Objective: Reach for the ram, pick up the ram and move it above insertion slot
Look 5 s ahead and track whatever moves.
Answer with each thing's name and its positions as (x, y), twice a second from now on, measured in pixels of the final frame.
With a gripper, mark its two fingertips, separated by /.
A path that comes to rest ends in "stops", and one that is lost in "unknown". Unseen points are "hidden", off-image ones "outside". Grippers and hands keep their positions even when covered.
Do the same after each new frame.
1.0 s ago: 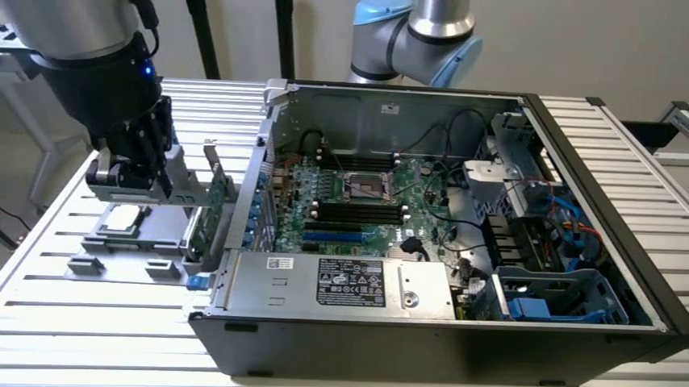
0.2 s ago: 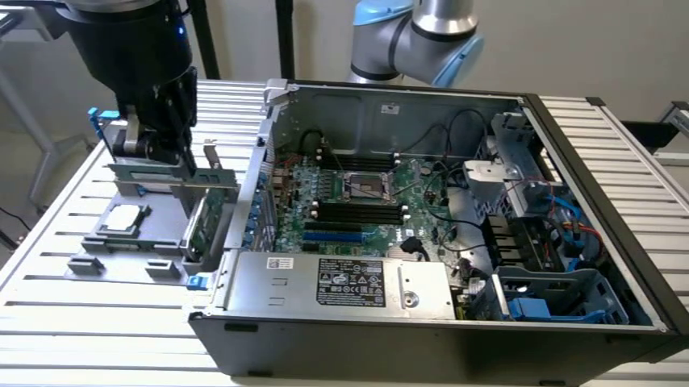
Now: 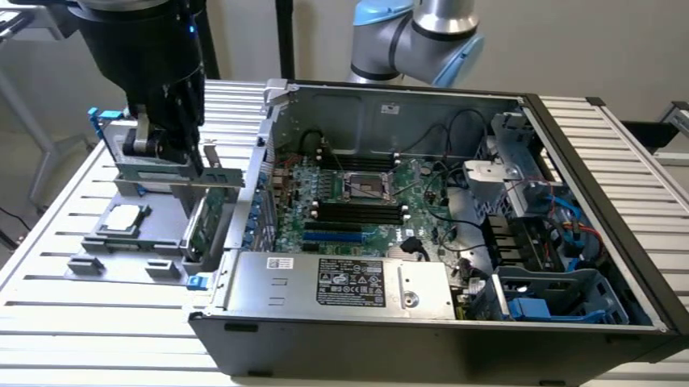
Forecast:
green RAM stick: (179, 175) (196, 175) (216, 175) (240, 176) (262, 176) (285, 174) (299, 167) (312, 161) (324, 155) (333, 149) (341, 143)
black robot gripper: (196, 177)/(198, 171) (212, 177)/(214, 171) (232, 177)/(234, 171) (255, 177)/(257, 171) (275, 178)/(276, 172) (296, 176)/(297, 170) (310, 169)/(311, 163) (324, 163)/(325, 156) (336, 157)/(337, 151) (344, 151)/(345, 145) (353, 145)/(354, 140)

